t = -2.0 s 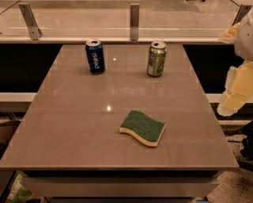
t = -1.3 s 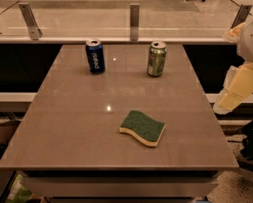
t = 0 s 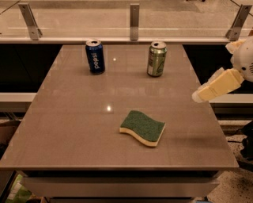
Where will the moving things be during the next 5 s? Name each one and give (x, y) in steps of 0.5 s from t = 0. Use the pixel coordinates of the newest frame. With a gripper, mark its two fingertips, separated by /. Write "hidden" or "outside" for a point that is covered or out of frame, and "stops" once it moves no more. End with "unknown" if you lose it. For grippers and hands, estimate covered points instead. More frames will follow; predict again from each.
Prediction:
robot gripper: (195, 98)/(227, 46) (187, 95)/(223, 49) (179, 92)/(218, 49) (177, 90)/(216, 47) (174, 86)/(213, 46) (171, 81)/(210, 46) (166, 79)/(205, 48) (160, 79)/(196, 51) (155, 77)/(189, 51) (151, 74)/(183, 51) (148, 73)/(180, 51)

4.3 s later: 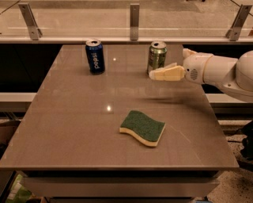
green soda can: (157, 59) (157, 59) (157, 59) (157, 59) (157, 59) (157, 59) (154, 59) (150, 60) (149, 60) (148, 59) (150, 54)
robot gripper: (151, 75)/(185, 51) (149, 73)/(181, 51) (146, 72)/(178, 51) (144, 71)/(173, 51) (138, 69)/(167, 50) (136, 70)/(165, 50) (137, 67)/(159, 52) (139, 62)/(152, 54) (139, 61)/(150, 54) (138, 61)/(149, 53) (140, 56)/(151, 48)

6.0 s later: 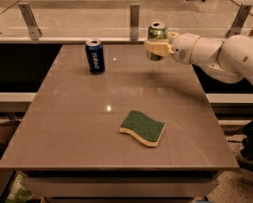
green soda can: (157, 41) (158, 39) (160, 38) (159, 35) (159, 33) (161, 31) (165, 27) (168, 24) (170, 23) (171, 22) (172, 21)
robot gripper: (146, 44)/(158, 34) (148, 43)/(159, 31) (150, 42)/(160, 28) (150, 41)/(160, 25) (150, 40)/(161, 23) (151, 38)/(163, 20) (155, 35)/(167, 15) (158, 34)/(169, 12) (160, 33)/(171, 11) (162, 32)/(171, 10) (163, 31)/(172, 9)

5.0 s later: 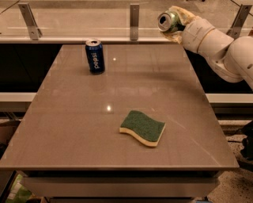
green soda can: (172, 21) (174, 19) (176, 17) (178, 16) (179, 14) (181, 12) (182, 11) (182, 10) (182, 10) (183, 10) (185, 10)
robot gripper: (163, 31)/(172, 9) (166, 29)/(172, 7) (170, 26)/(173, 4) (172, 23)/(174, 3) (174, 21)/(175, 1) (177, 17)/(176, 0) (179, 14)/(175, 0) (180, 12)/(174, 0) (180, 11)/(174, 0) (182, 9)/(174, 2) (183, 6)/(173, 5)

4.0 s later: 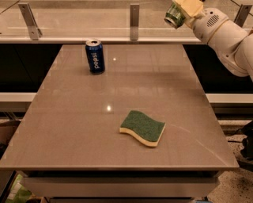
green soda can: (182, 10) (183, 10) (185, 10) (185, 12) (182, 19) (179, 25) (177, 32) (174, 39) (173, 45) (172, 52) (170, 58)
robot gripper: (180, 11)/(174, 0) (182, 9)/(174, 2) (183, 6)/(173, 5) (184, 7)/(172, 10) (183, 14)/(169, 19) (181, 21)/(166, 28) (179, 27)/(164, 36) (177, 34)/(162, 43) (176, 40)/(162, 49) (174, 46)/(160, 56) (172, 52)/(159, 63)

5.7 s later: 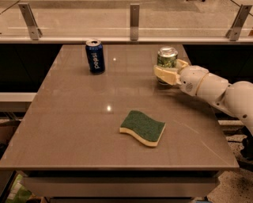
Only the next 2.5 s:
green soda can: (166, 66) (165, 68) (164, 69) (163, 69) (161, 70) (160, 71)
robot gripper: (169, 59)/(156, 70) (168, 62)/(155, 71) (167, 63)/(154, 72) (166, 63)/(153, 72) (166, 64)/(150, 73) (166, 64)/(147, 74)

